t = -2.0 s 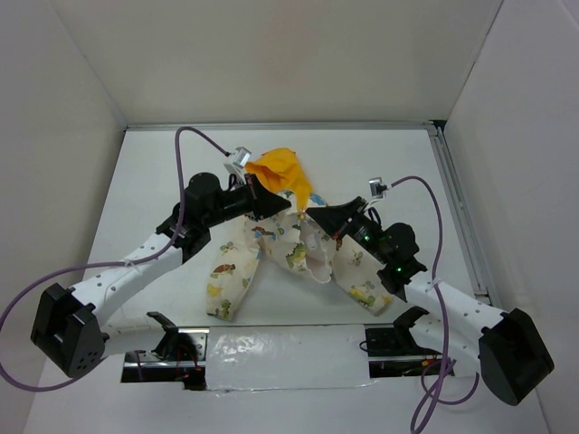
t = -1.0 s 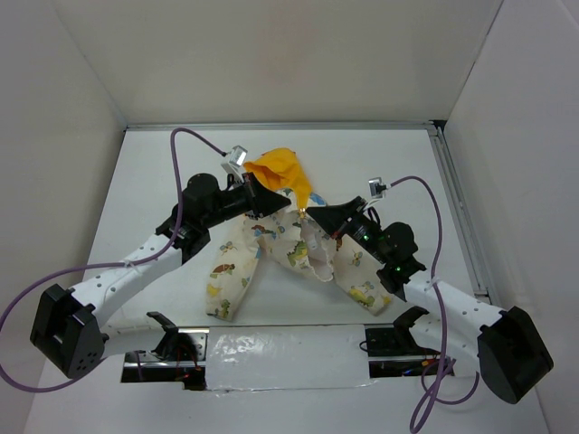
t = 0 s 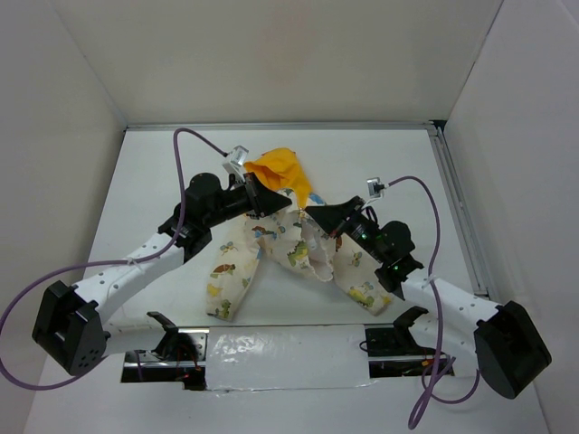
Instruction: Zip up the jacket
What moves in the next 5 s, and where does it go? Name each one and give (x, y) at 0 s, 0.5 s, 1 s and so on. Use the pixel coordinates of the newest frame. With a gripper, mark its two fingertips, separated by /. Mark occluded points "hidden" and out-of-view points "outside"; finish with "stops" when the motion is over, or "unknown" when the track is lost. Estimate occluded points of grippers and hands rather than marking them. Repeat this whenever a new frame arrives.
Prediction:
robot's left gripper: (291, 199)/(291, 199) (293, 200)/(293, 200) (294, 205)/(294, 205) (296, 210)/(300, 211) (299, 213)/(299, 213) (297, 215)/(297, 215) (293, 219)/(293, 219) (293, 222)/(293, 222) (297, 212)/(297, 212) (293, 208)/(293, 208) (293, 207)/(293, 207)
robot's right gripper: (307, 206)/(307, 206) (309, 203)/(309, 203) (310, 203)/(310, 203) (310, 205)/(310, 205) (307, 207)/(307, 207) (305, 206)/(305, 206) (303, 207)/(303, 207) (305, 208)/(305, 208) (299, 204)/(306, 204) (296, 217)/(321, 213) (303, 225)/(324, 216)

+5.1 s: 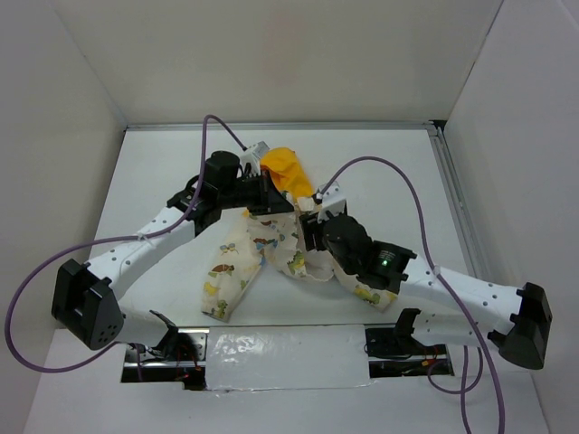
robot's left gripper: (293, 207)/(293, 207) (293, 207)/(293, 207) (292, 207)/(292, 207) (291, 212)/(291, 212) (289, 224)/(289, 224) (288, 237)/(288, 237) (290, 239)/(290, 239) (289, 254)/(289, 254) (282, 269)/(282, 269) (273, 281)/(273, 281) (271, 281)/(271, 281)
robot's right gripper: (302, 225)/(323, 216) (295, 221)/(311, 213) (301, 213)/(301, 213) (302, 213)/(302, 213) (295, 222)/(295, 222) (294, 229)/(294, 229) (297, 228)/(297, 228) (299, 224)/(299, 224) (297, 199)/(297, 199) (295, 177)/(295, 177) (299, 181)/(299, 181)

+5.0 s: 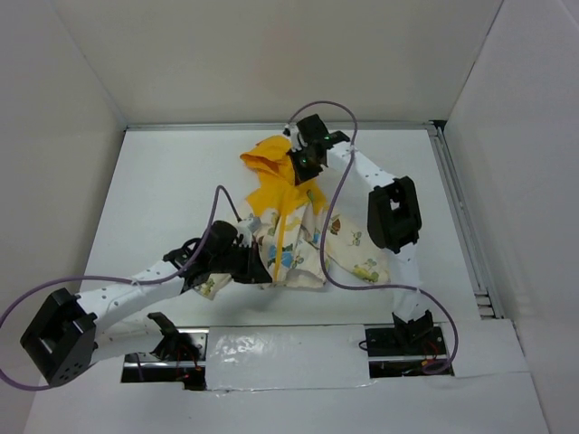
yellow and cream hooded jacket: (290, 227) (290, 248) (290, 254) (290, 252) (290, 233) (294, 215) (296, 216) (302, 219) (310, 223) stops
robot's left gripper: (271, 281)/(271, 281) (255, 306)/(276, 309) (247, 238)/(272, 232) (253, 228)/(264, 226) (253, 206)/(253, 206) (239, 191)/(263, 184) (278, 258)/(299, 257) (268, 270)/(291, 266) (259, 266)/(281, 258) (245, 247)/(269, 240) (231, 209)/(256, 208)
robot's right gripper: (299, 181)/(299, 181) (332, 153)/(358, 150) (345, 229)/(371, 234) (346, 250)/(364, 252) (364, 217)/(364, 217) (358, 195)/(386, 201) (319, 253)/(341, 255) (341, 263)/(341, 263) (363, 267)/(363, 267) (352, 239)/(377, 253) (372, 190)/(399, 206)

